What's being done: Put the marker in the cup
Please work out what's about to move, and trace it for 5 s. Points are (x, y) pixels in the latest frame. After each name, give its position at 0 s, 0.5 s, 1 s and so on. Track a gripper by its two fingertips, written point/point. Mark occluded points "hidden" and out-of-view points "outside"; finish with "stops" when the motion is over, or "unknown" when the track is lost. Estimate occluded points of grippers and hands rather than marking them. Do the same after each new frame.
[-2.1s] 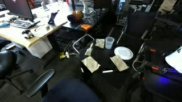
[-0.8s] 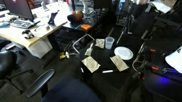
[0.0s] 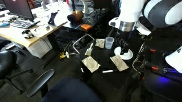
white marker with black cap: (110, 71) (110, 71) (110, 71) (110, 71) (110, 71) (110, 71) (110, 71) (110, 71) (110, 71) (107, 69) (102, 60)
gripper: (117, 45)/(121, 54) (117, 46)/(121, 55) (111, 54)/(117, 62) (105, 61)/(111, 69) (104, 65)/(108, 73) (104, 67)/(109, 75) (105, 68)/(110, 75) (106, 70)/(109, 75) (106, 72)/(107, 73) (104, 70)/(104, 72) (98, 60)/(98, 61)

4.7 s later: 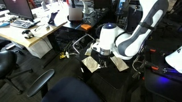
white marker with black cap: (104, 67) (101, 55) (102, 46) (104, 39) (105, 38) (105, 33) (107, 32) (109, 32) hidden hidden hidden
gripper: (101, 67)/(101, 68) (96, 53)/(96, 54) (97, 41)/(97, 42) (101, 36)/(100, 36) (101, 35)/(100, 36) (102, 29)/(101, 30) (106, 28)/(104, 28) (111, 25)/(109, 25) (112, 24)/(110, 24) (113, 27)/(112, 27) (113, 28)/(112, 28)

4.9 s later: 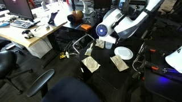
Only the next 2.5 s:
gripper: (113, 28)/(112, 28) (112, 30)/(111, 29) (111, 32)/(110, 32) (111, 35)/(110, 35) (111, 38)/(109, 37) (112, 37)/(106, 36)

